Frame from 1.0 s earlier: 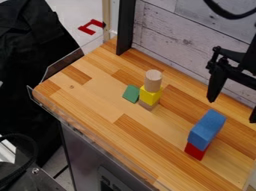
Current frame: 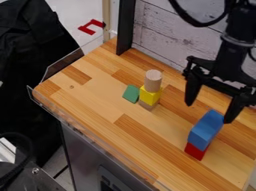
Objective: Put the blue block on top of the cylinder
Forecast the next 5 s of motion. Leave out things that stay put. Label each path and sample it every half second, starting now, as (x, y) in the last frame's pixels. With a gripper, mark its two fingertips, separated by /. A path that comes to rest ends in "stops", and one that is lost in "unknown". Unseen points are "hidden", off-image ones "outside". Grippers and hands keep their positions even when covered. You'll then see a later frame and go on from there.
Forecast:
blue rectangular block: (207, 130) (207, 130) (207, 129) (207, 129) (213, 109) (220, 59) (195, 31) (172, 40) (159, 48) (161, 54) (160, 63)
black robot gripper: (188, 106)/(226, 123) (192, 109)/(229, 127) (192, 117)/(225, 132) (192, 126)/(220, 139) (198, 112)/(225, 121) (206, 65)/(235, 66) (184, 38)/(211, 32) (166, 48)/(189, 40) (157, 56)/(176, 47) (162, 62)/(178, 51) (160, 71)/(176, 60)

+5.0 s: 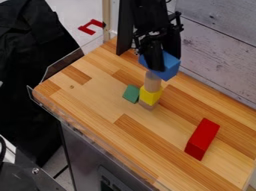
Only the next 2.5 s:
blue rectangular block: (160, 63) (157, 66) (156, 68) stops
black robot gripper: (160, 71)/(176, 60) (158, 74)/(174, 63) (157, 76)/(172, 65) (155, 76)/(172, 65) (155, 62)/(180, 52) (161, 37)/(193, 31)

